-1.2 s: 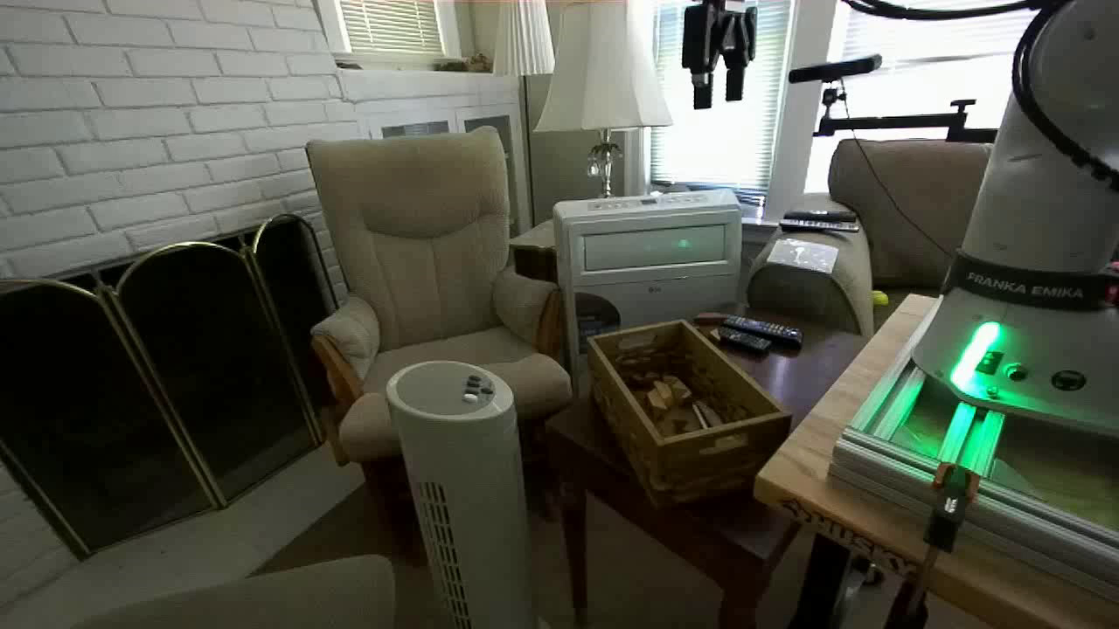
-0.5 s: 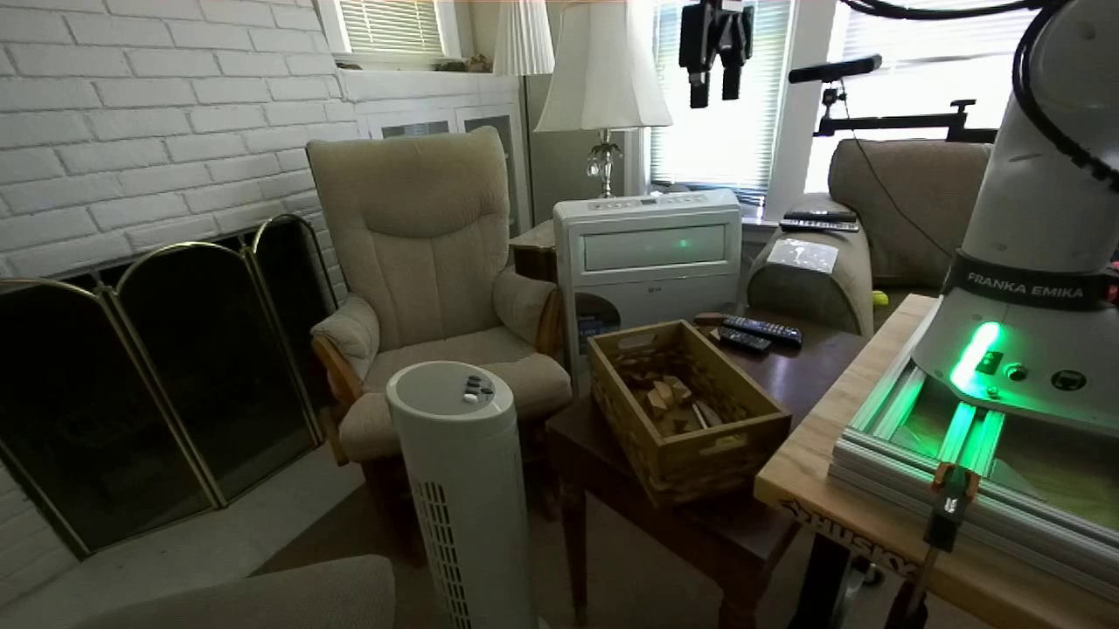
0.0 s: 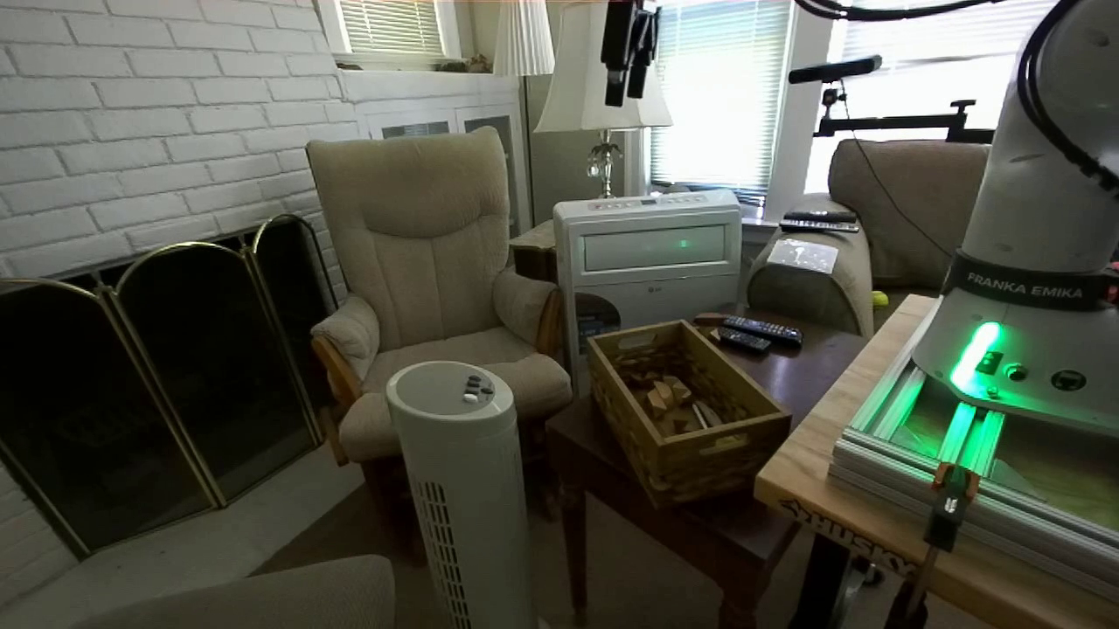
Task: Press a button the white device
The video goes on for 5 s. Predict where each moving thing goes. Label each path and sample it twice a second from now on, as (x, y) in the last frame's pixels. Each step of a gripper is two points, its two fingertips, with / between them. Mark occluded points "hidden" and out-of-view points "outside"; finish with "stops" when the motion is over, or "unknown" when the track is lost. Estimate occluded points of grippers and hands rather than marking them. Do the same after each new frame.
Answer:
gripper: (634, 96)/(615, 104) (567, 131)/(557, 144) (507, 170)/(503, 186) (498, 190)/(496, 207) (497, 230)/(494, 249) (478, 289)/(476, 299) (465, 326)/(465, 326) (465, 350)/(465, 350) (471, 367)/(471, 368) stops

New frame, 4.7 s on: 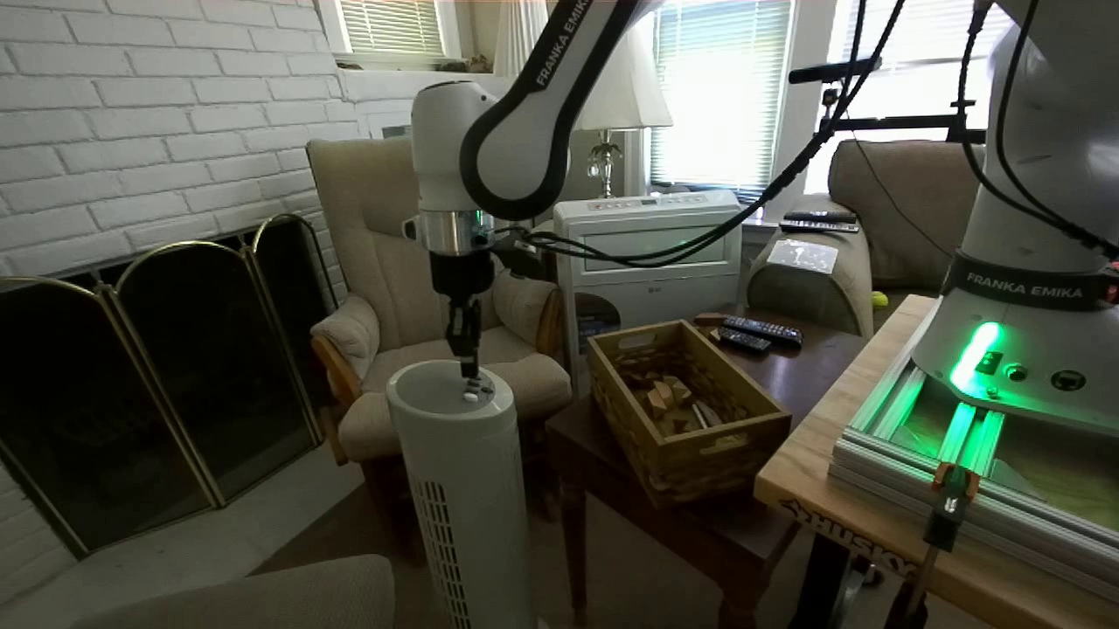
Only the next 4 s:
gripper: (471, 374)/(471, 374) (473, 377)/(473, 378) (473, 379)/(473, 379) (468, 382)/(468, 383) (458, 390)/(457, 390) (464, 365)/(464, 365) (490, 311)/(486, 319) (512, 249)/(500, 268) (521, 226)/(505, 246)

